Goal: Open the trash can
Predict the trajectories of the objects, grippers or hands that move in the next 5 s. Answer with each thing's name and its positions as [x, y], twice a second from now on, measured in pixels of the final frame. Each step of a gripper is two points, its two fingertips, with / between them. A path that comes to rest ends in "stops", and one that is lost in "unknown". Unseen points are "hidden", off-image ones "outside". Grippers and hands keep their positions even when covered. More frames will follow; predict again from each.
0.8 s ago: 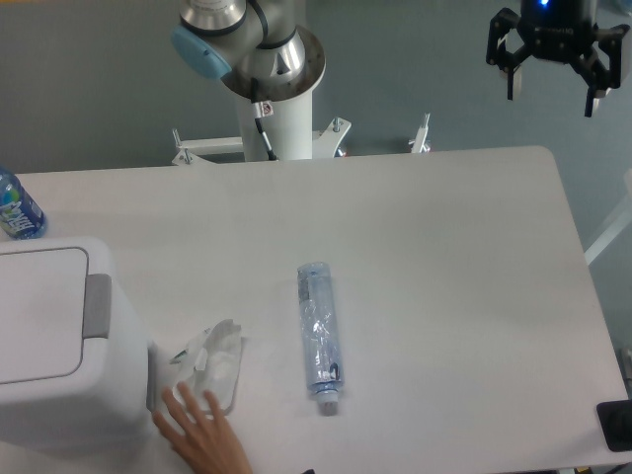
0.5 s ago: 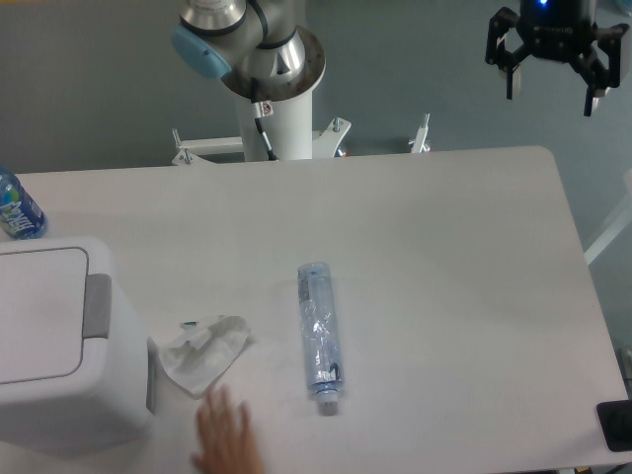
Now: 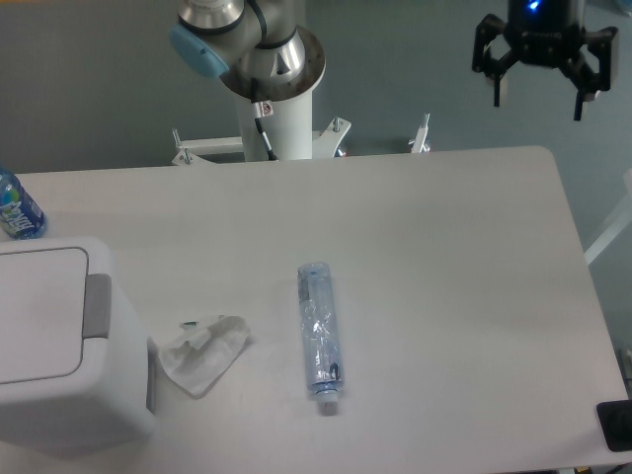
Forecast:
gripper: [589, 110]/[511, 99] [505, 162]/[425, 160] [357, 242]/[277, 250] [250, 303]/[169, 307] [218, 304]/[138, 306] [201, 308]/[121, 310] [200, 310]/[121, 313] [194, 311]/[114, 312] [190, 316]/[110, 318] [192, 317]/[112, 318] [188, 314]/[105, 314]

